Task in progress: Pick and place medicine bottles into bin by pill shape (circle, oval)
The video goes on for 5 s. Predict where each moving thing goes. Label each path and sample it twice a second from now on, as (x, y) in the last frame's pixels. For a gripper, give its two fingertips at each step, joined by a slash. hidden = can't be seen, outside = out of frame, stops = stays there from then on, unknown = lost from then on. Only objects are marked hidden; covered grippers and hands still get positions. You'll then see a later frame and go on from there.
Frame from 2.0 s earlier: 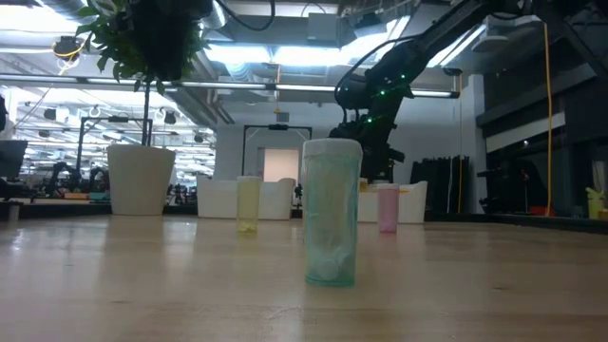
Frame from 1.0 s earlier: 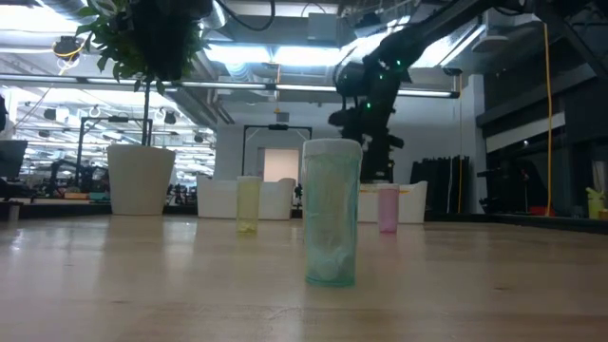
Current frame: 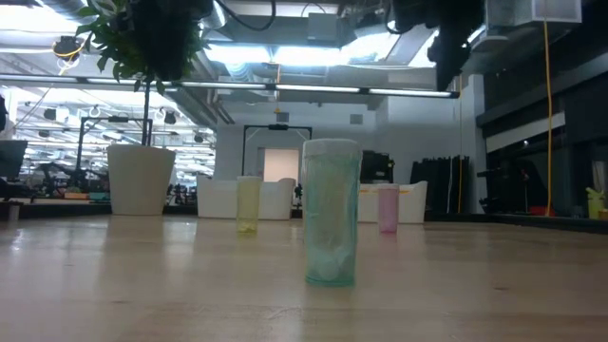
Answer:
robot's right gripper: (446, 71)/(444, 91) (481, 89)/(485, 120) (469, 158)/(516, 177) outside outside/(299, 1) (238, 65)/(306, 106) (273, 102)/(334, 126) (294, 131)/(353, 144) (298, 157)/(357, 164) (295, 179)/(354, 182) (310, 177)/(349, 180)

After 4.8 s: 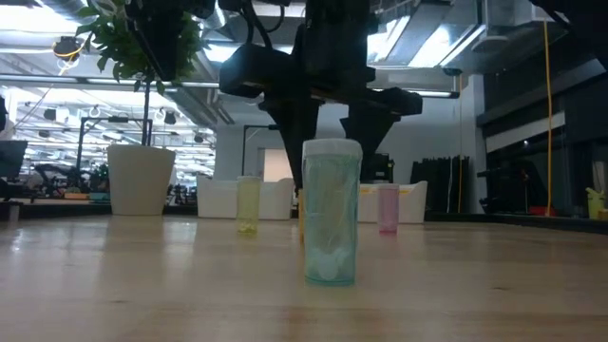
orange pill bottle: (314, 213) (323, 130) (338, 90) (360, 122) (374, 149) (379, 159) (382, 175) (380, 183) (383, 190) hidden hidden
robot's right gripper: (302, 183)/(350, 185) (329, 102)/(364, 109) (331, 68)/(352, 73) (358, 111)/(373, 110) (376, 144)/(390, 144) (381, 148)/(396, 151) (379, 167)/(393, 170) (376, 177)/(390, 179) (377, 186)/(391, 188) (376, 186)/(392, 188) (365, 166)/(382, 170)

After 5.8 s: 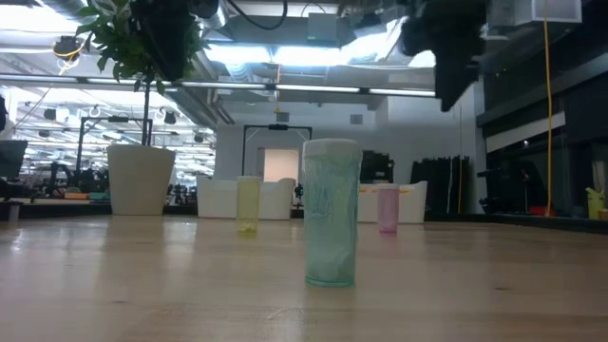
teal pill bottle: (332, 212) (332, 212) (332, 212) (332, 212) (332, 212) (332, 212) (332, 212) (332, 212) (332, 212) (332, 211) (331, 120)
robot's left gripper: (173, 82)/(179, 80) (172, 82)/(178, 79) (188, 39)/(189, 19) outside outside (328, 70)/(358, 9) (329, 117)/(358, 78) (326, 145)/(355, 115) (328, 176)/(360, 161) (331, 176)/(355, 164) (340, 129)/(357, 115)
robot's right gripper: (441, 99)/(447, 112) (466, 54)/(473, 91) (487, 52)/(489, 92) (548, 78)/(527, 112) (556, 85)/(531, 117) stops

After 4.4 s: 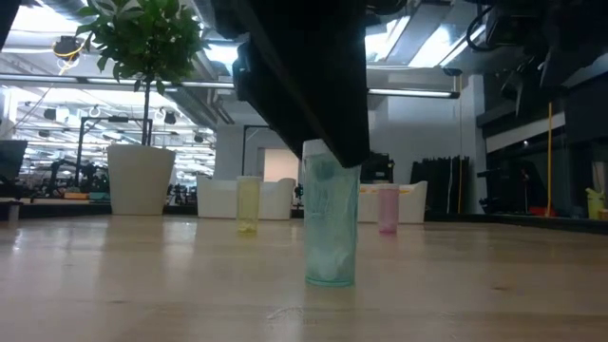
teal pill bottle: (332, 212) (332, 149) (319, 74) (288, 110) (267, 149) (254, 182) (254, 190) (254, 190) (254, 190) hidden hidden
robot's left gripper: (329, 176)/(355, 163) (335, 165)/(351, 155) (299, 36)/(308, 26) (274, 104)/(281, 103) (268, 153)/(275, 153) (261, 178)/(267, 179) (263, 183)/(269, 184) (262, 183)/(269, 184) (262, 183)/(268, 184) (262, 189)/(268, 191) (261, 189)/(271, 191)
robot's right gripper: (554, 88)/(528, 118) (555, 89)/(527, 118) (551, 86)/(525, 116) (518, 62)/(498, 97) (491, 75)/(485, 104) stops

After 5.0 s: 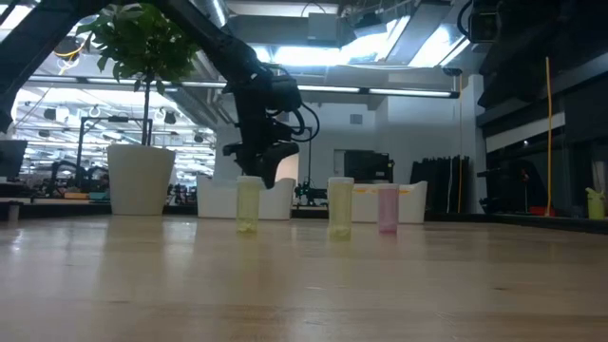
yellow pill bottle: (248, 204) (248, 204) (248, 204) (248, 204) (248, 204) (248, 204) (248, 204) (248, 204) (248, 191) (255, 155) (246, 154)
robot's left gripper: (261, 189)/(271, 191) (281, 163)/(291, 163) (268, 123)/(279, 119) (224, 79)/(232, 69) (240, 101)/(261, 93) (230, 152)/(250, 149) (234, 182)/(256, 181) (237, 188)/(256, 188) (241, 188)/(253, 188) (268, 125)/(277, 123) (238, 142)/(245, 143)
robot's right gripper: (486, 74)/(485, 105) (487, 74)/(485, 105) (494, 76)/(490, 107) (508, 68)/(499, 103) (516, 62)/(505, 100) (516, 62)/(505, 100) (516, 62)/(505, 100) (518, 62)/(504, 100) (519, 63)/(503, 99) (518, 63)/(502, 100) (500, 73)/(493, 105)

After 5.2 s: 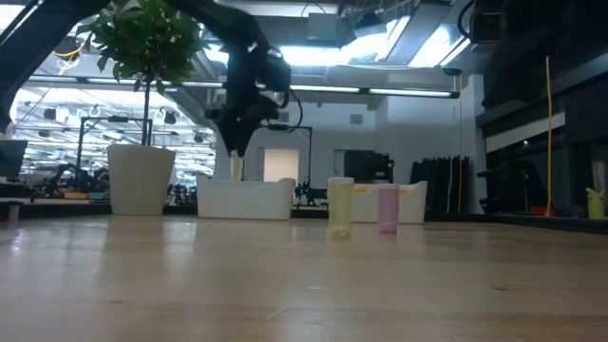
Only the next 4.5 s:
yellow pill bottle: (237, 166) (236, 174) (235, 183) (234, 191) (234, 193) hidden hidden hidden hidden hidden
robot's left gripper: (234, 156)/(241, 156) (227, 175)/(233, 176) (227, 175)/(232, 176) (229, 182)/(234, 183) (231, 182)/(237, 183) (230, 182)/(238, 183) (240, 165)/(247, 165) (285, 128)/(290, 121) (328, 120)/(342, 104) (327, 151)/(350, 142)
robot's right gripper: (492, 74)/(489, 106) (488, 74)/(492, 107) (487, 74)/(491, 107) (480, 78)/(485, 108) (479, 78)/(485, 108) (479, 78)/(485, 108) (480, 79)/(486, 109) (482, 80)/(486, 109) (523, 94)/(525, 124) (541, 108)/(545, 134)

